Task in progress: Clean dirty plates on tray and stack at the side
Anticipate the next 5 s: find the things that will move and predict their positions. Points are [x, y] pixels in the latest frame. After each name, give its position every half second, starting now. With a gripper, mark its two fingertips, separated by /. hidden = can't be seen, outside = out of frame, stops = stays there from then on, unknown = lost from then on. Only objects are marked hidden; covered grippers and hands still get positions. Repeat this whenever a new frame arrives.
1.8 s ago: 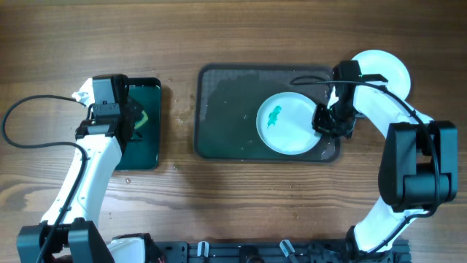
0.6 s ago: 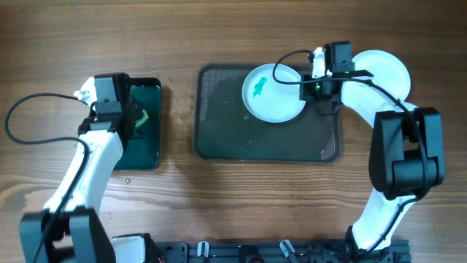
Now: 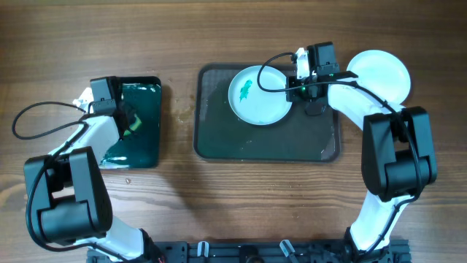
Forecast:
white plate with green smear: [260, 95] [251, 104] [246, 109] [246, 110] [245, 111] [244, 112] [244, 113] [244, 113] [243, 112] [244, 110] [258, 93]
green and yellow sponge: [129, 121] [153, 109] [190, 99] [244, 90] [242, 99] [234, 100] [236, 113] [237, 109] [229, 106] [192, 92] [153, 98]
robot's left gripper: [117, 116]/[117, 116] [135, 93]/[135, 93] [183, 81]/[183, 81] [245, 88]/[245, 88] [236, 101]/[236, 101] [223, 86]/[223, 86] [227, 105]/[227, 104] [229, 100]/[229, 100] [223, 101]/[224, 101] [204, 72]/[204, 72] [133, 97]/[133, 97]
robot's right gripper: [288, 89]/[289, 89] [282, 89]/[283, 89] [271, 98]/[272, 98] [271, 99]/[271, 99] [271, 99]/[271, 99] [270, 100]/[270, 100] [270, 100]/[270, 100] [269, 100]/[269, 100] [269, 99]/[270, 99] [269, 99]/[269, 99] [288, 63]/[288, 63]

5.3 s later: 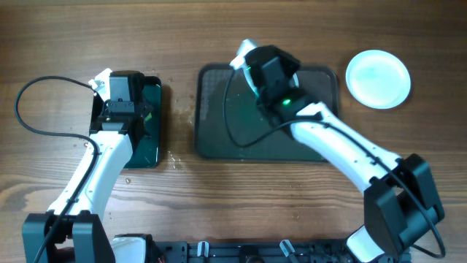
white plate with green smear: [271, 77] [275, 79] [312, 50] [355, 64] [377, 80] stops
green and yellow sponge: [139, 113] [139, 113] [139, 113] [138, 113] [138, 113] [134, 113] [130, 113] stops
robot's left gripper: [125, 101]/[125, 101] [125, 101]/[125, 101] [125, 101]/[125, 101] [125, 101]/[125, 101] [123, 102]/[123, 102] [125, 110]/[126, 110] [101, 138]/[127, 110] [92, 182]/[120, 151] stops
robot's right gripper: [279, 53]/[279, 52] [266, 56]/[266, 55] [357, 42]/[358, 42] [422, 81]/[423, 81] [397, 76]/[421, 99] [345, 39]/[382, 48] [315, 45]/[357, 44] [305, 54]/[347, 50] [291, 66]/[328, 58] [302, 85]/[341, 74] [328, 124]/[368, 116]

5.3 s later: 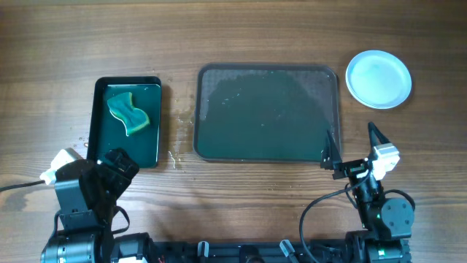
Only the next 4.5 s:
robot's left gripper: [93, 183]/[120, 152] [93, 183]/[120, 152] [93, 183]/[120, 152] [93, 183]/[120, 152] [106, 154]/[144, 145] [112, 139]/[151, 136] [123, 140]/[160, 139] [120, 139]/[160, 141] [111, 141]/[152, 139] [111, 141]/[152, 139]

